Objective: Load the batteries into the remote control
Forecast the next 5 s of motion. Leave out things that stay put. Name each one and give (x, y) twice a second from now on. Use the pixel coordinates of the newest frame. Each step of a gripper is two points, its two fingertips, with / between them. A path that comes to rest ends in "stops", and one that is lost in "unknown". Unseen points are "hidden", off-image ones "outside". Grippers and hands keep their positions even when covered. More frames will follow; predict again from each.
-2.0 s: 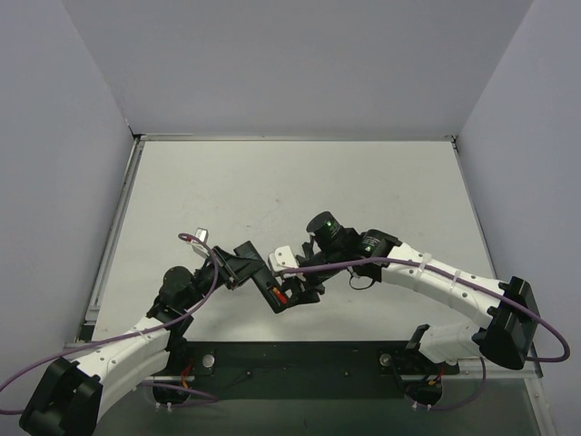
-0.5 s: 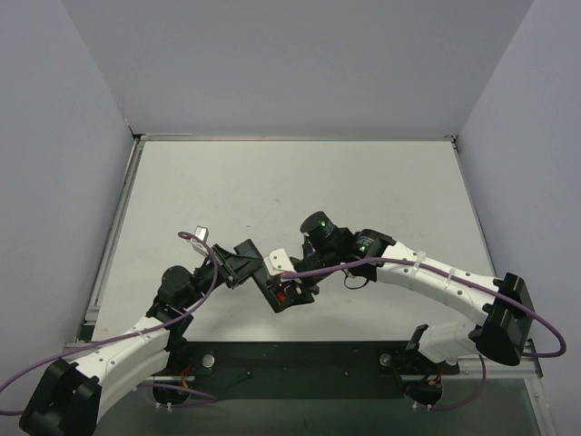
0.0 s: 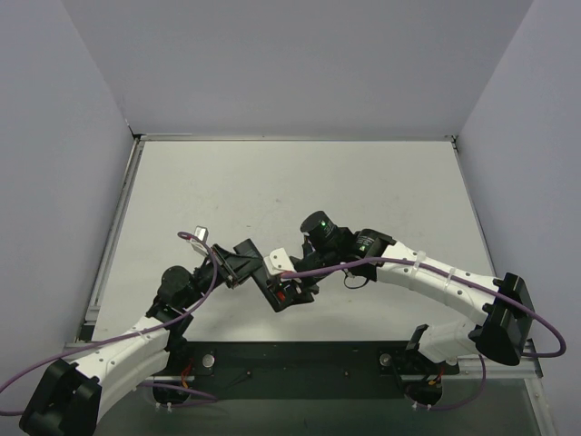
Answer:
robot's right gripper: (278, 306)/(274, 296) (277, 306)/(272, 295) (274, 299)/(271, 292) (271, 298)/(268, 291) (272, 298)/(266, 282) (284, 293)/(281, 282) (285, 300)/(282, 292) (283, 303)/(280, 297) (281, 302)/(279, 297) (279, 302)/(279, 300) (277, 303)/(277, 302)

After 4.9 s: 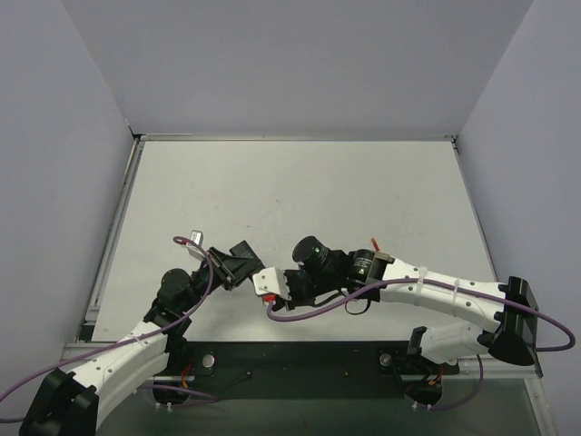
robot's left gripper: (260, 262)/(260, 260) (258, 261)/(259, 259) (256, 259)/(256, 256) (254, 258)/(254, 256) (252, 260)/(252, 257) (255, 264)/(255, 262) (253, 263)/(254, 261) (252, 262)/(254, 260) (252, 262)/(253, 260) (251, 261)/(252, 259) (249, 258)/(250, 256)
robot's right gripper: (277, 303)/(277, 302) (279, 298)/(279, 297) (275, 292)/(275, 292) (276, 290)/(276, 289) (279, 281)/(279, 281) (281, 279)/(289, 261) (278, 290)/(287, 282) (276, 296)/(283, 291) (274, 296)/(279, 293) (275, 294)/(278, 291) (273, 289)/(276, 287)

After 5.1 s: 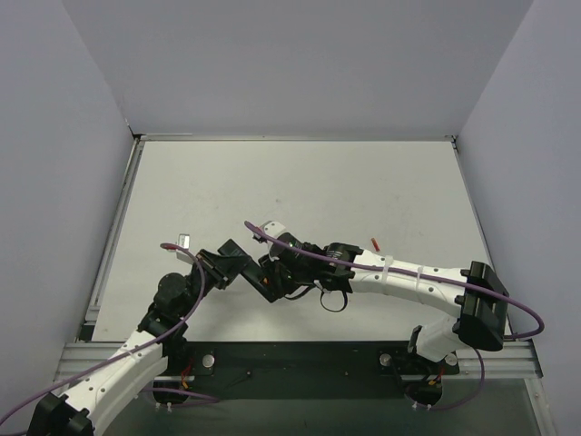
robot's right gripper: (270, 288)/(275, 284) (264, 282)/(270, 277) (263, 286)/(269, 281) (264, 287)/(268, 284) (268, 283)/(268, 283) (266, 278)/(273, 272) (262, 287)/(268, 281) (263, 289)/(268, 284) (265, 288)/(268, 285) (265, 285)/(280, 273) (326, 239)/(354, 236)

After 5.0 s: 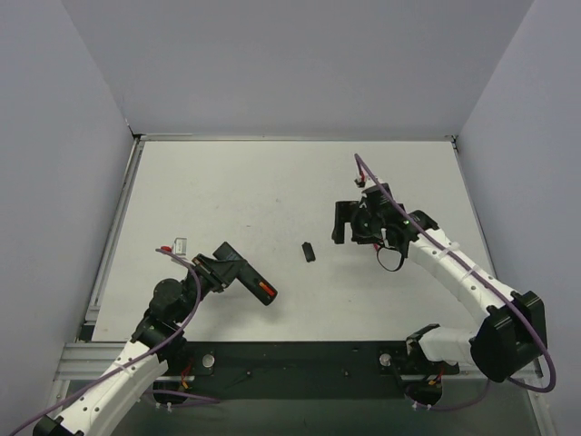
red-orange battery: (375, 244) (375, 244) (375, 244) (365, 252) (348, 264) (340, 269) hidden hidden (358, 280) hidden hidden
robot's right gripper: (333, 238)/(361, 236) (376, 247)/(397, 254) (375, 247)/(385, 250) (373, 248)/(374, 249) (346, 266)/(347, 266) (335, 273)/(341, 272) (335, 279)/(340, 278) (326, 276)/(326, 276) (319, 275)/(329, 276) (352, 284)/(366, 268) (359, 294)/(365, 280)

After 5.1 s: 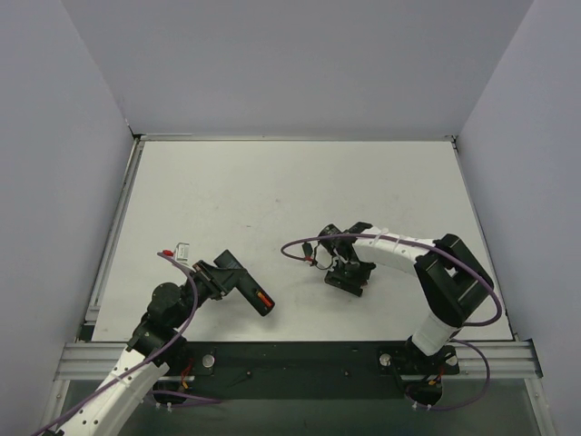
black remote control: (245, 282) (245, 283) (245, 283) (246, 283) (246, 283) (246, 283) (247, 279) (247, 275) (245, 273) stops
red-orange battery: hidden hidden (353, 280) (350, 272) (348, 274) (346, 275) (318, 266) (282, 276) (269, 288) (267, 287) hidden
robot's left gripper: (243, 270)/(245, 269) (244, 271)/(246, 270) (244, 271)/(246, 270) (244, 271)/(246, 270) (244, 271)/(246, 270) (244, 270)/(246, 269) (245, 264)/(246, 263) (245, 263)/(247, 262) (244, 260)/(245, 259) stops
robot's right gripper: (359, 295)/(364, 282) (361, 293)/(364, 287) (352, 285)/(353, 283) (344, 276)/(351, 272) (340, 274)/(346, 271) (342, 273)/(342, 272) (315, 251)/(315, 251) (269, 267)/(270, 266) (255, 281)/(255, 280) (254, 279)/(255, 278) (257, 283)/(257, 283)

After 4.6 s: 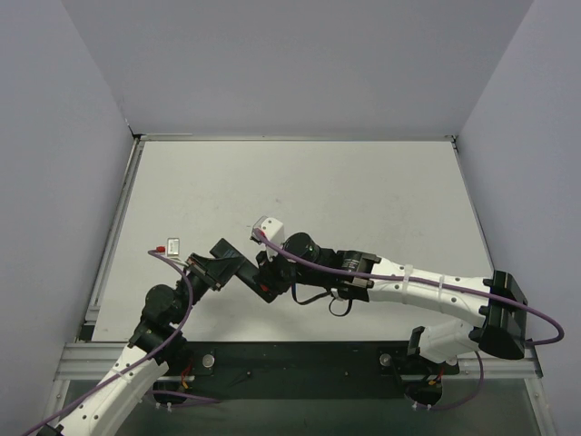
robot's right gripper: (256, 279)/(256, 279) (258, 285)/(258, 285) (255, 291)/(261, 281) (261, 273)/(267, 260) (256, 285)/(260, 278) (254, 284)/(256, 281) (254, 284)/(254, 284) (254, 283)/(256, 280) (253, 285)/(257, 280) (255, 289)/(257, 287) (260, 283)/(260, 283)

